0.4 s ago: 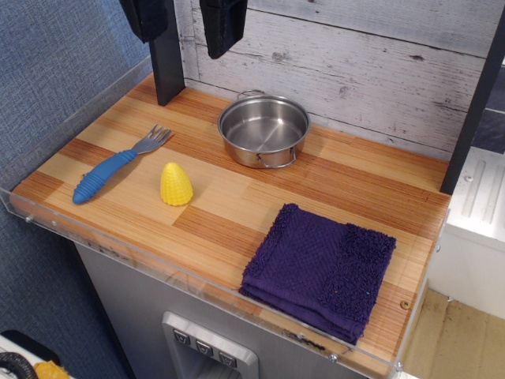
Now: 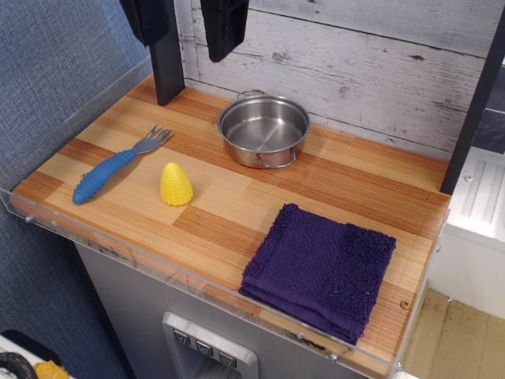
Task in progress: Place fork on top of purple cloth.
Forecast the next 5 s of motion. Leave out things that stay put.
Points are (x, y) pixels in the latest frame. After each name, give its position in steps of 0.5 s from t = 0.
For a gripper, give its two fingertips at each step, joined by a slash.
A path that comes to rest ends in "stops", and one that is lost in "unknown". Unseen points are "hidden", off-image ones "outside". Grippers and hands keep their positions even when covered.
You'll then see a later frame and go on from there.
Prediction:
fork with blue handle: (119, 164) (119, 164) (119, 164) (119, 164) (117, 164) (113, 164) (108, 164) (102, 160) (92, 138) (111, 90) (197, 133)
black robot gripper: (148, 44)/(217, 61) (128, 66)/(188, 82) (108, 87)/(158, 104) (91, 115)/(139, 131) (80, 139)/(128, 154) (77, 152)/(120, 164) (73, 164)/(112, 175) (69, 170)/(104, 179) (64, 150)/(93, 157) (82, 110)/(110, 117) (166, 158)/(197, 168)

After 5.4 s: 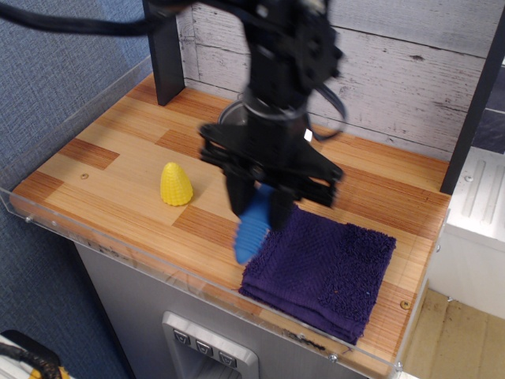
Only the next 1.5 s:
fork with blue handle: (275, 190) (294, 242) (305, 273) (305, 273)
black robot gripper: (242, 216)/(277, 229) (261, 266)/(304, 283) (261, 255)/(316, 274) (234, 156)/(305, 172)

